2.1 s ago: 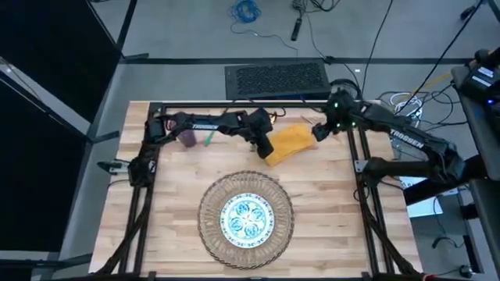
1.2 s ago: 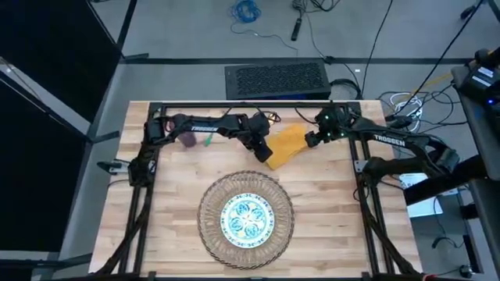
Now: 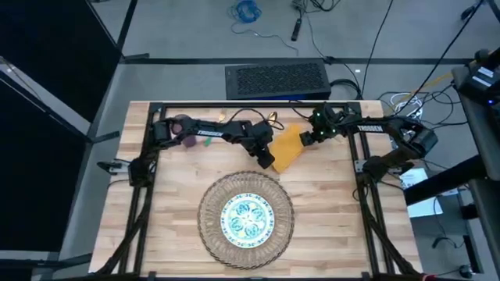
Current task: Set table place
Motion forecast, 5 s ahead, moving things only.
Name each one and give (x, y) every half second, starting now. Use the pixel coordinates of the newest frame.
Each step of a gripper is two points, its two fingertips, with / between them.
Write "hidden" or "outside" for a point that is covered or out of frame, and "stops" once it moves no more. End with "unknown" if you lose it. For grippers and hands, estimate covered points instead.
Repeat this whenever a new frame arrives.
yellow cloth napkin: (286, 148) (287, 148) (287, 148) (287, 148) (287, 150) (287, 150) (287, 146) (276, 152) (256, 159) (232, 168) (219, 180)
left gripper: (264, 158)/(270, 152) (265, 157)/(271, 151) (263, 155)/(270, 149) (262, 151)/(270, 146) (266, 155)/(270, 152) (267, 156)/(270, 154) (268, 153)/(270, 151) (255, 162)/(258, 160) (236, 173)/(238, 171) (213, 184)/(215, 183) (200, 200)/(202, 198)
right gripper: (304, 140)/(302, 137) (304, 141)/(302, 137) (304, 141)/(302, 138) (304, 141)/(302, 138) (304, 142)/(302, 139) (304, 141)/(302, 138) (304, 137)/(301, 133) (294, 144)/(292, 141) (273, 152)/(271, 149) (247, 157)/(245, 154) (234, 165)/(232, 162)

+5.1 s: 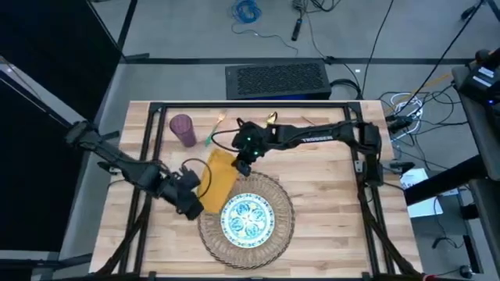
yellow cloth napkin: (218, 181) (215, 190) (210, 198) (205, 207) (205, 212) (204, 216) (199, 219) (199, 222) stops
left gripper: (198, 201)/(201, 200) (198, 213)/(201, 212) (195, 222)/(197, 221) (191, 231)/(194, 229) (191, 232)/(194, 231) (190, 234)/(192, 233) (183, 238)/(185, 235) (185, 235)/(188, 226) (192, 205)/(196, 195) (199, 174)/(204, 164) (202, 146)/(208, 136)
right gripper: (233, 165)/(231, 162) (229, 173)/(227, 169) (223, 180)/(221, 177) (216, 188)/(214, 185) (218, 188)/(213, 184) (223, 180)/(217, 175) (240, 144)/(237, 136) (251, 131)/(253, 119) (277, 124)/(277, 115) (302, 118)/(301, 111) (322, 116)/(320, 110)

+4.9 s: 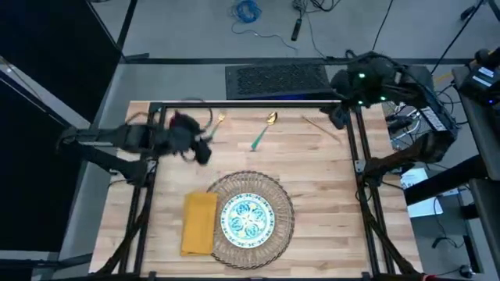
left gripper: (205, 150)/(211, 139) (191, 131)/(196, 122) (202, 125)/(205, 117) (231, 126)/(229, 119) (241, 128)/(237, 120) (236, 128)/(232, 120) (230, 128)/(225, 121) (224, 129)/(217, 121) (220, 128)/(212, 121) stops
right gripper: (323, 113)/(320, 108) (320, 125)/(323, 116) (305, 130)/(310, 121) (280, 130)/(285, 124) (283, 131)/(287, 124) (300, 131)/(305, 122) (303, 130)/(308, 121) (305, 129)/(311, 121) stops

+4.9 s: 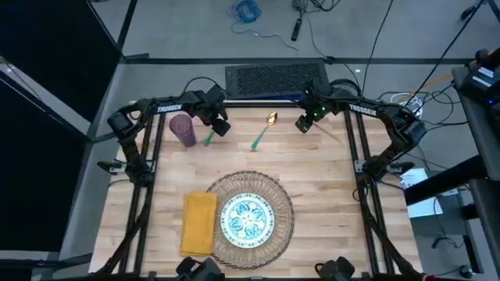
gold fork with green handle: (215, 129) (215, 129) (216, 129) (218, 128) (220, 128) (220, 128) (220, 128) (220, 128) (221, 128) (231, 127) (221, 147)
left gripper: (220, 130)/(210, 124) (220, 130)/(211, 124) (220, 130)/(213, 125) (221, 129)/(216, 125) (222, 128)/(218, 124) (222, 128)/(217, 124) (222, 129)/(216, 123) (221, 129)/(218, 126) (223, 129)/(221, 126) (232, 129)/(229, 126) (222, 149)/(219, 146)

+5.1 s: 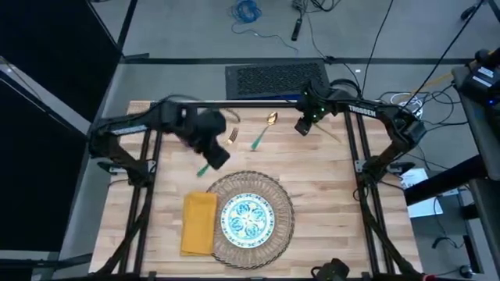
gold fork with green handle: (218, 152) (217, 203) (205, 216) (200, 223) stops
left gripper: (219, 154)/(216, 151) (219, 204)/(216, 202) (207, 217)/(204, 216) (202, 224)/(199, 223) (204, 223)/(197, 222) (207, 217)/(196, 215) (210, 194)/(199, 190) (213, 160)/(205, 155) (224, 148)/(219, 140) (216, 126)/(212, 119) (209, 119)/(206, 112)
right gripper: (305, 129)/(311, 122) (302, 129)/(309, 122) (298, 130)/(304, 122) (297, 131)/(302, 123) (297, 131)/(302, 123) (297, 131)/(302, 123) (295, 130)/(300, 122) (291, 129)/(296, 120) (262, 144)/(266, 136) (269, 140)/(273, 133) (299, 125)/(302, 117)

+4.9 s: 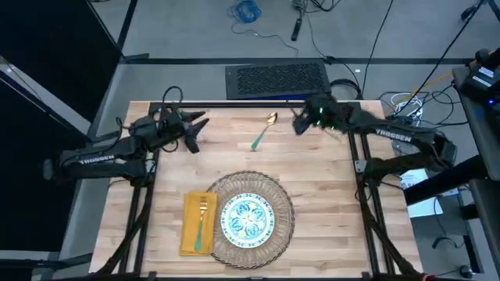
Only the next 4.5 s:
left gripper: (209, 119)/(206, 112) (209, 121)/(205, 114) (207, 120)/(205, 114) (207, 121)/(205, 114) (208, 122)/(205, 115) (208, 124)/(206, 117) (208, 126)/(206, 119) (207, 127)/(205, 120) (205, 128)/(203, 120) (203, 129)/(201, 121)
right gripper: (295, 125)/(298, 116) (315, 126)/(321, 119) (314, 129)/(321, 121) (315, 129)/(321, 122) (315, 130)/(321, 124) (314, 130)/(318, 126) (314, 130)/(316, 127) (315, 129)/(318, 127) (317, 127)/(320, 127) (318, 126)/(322, 127)

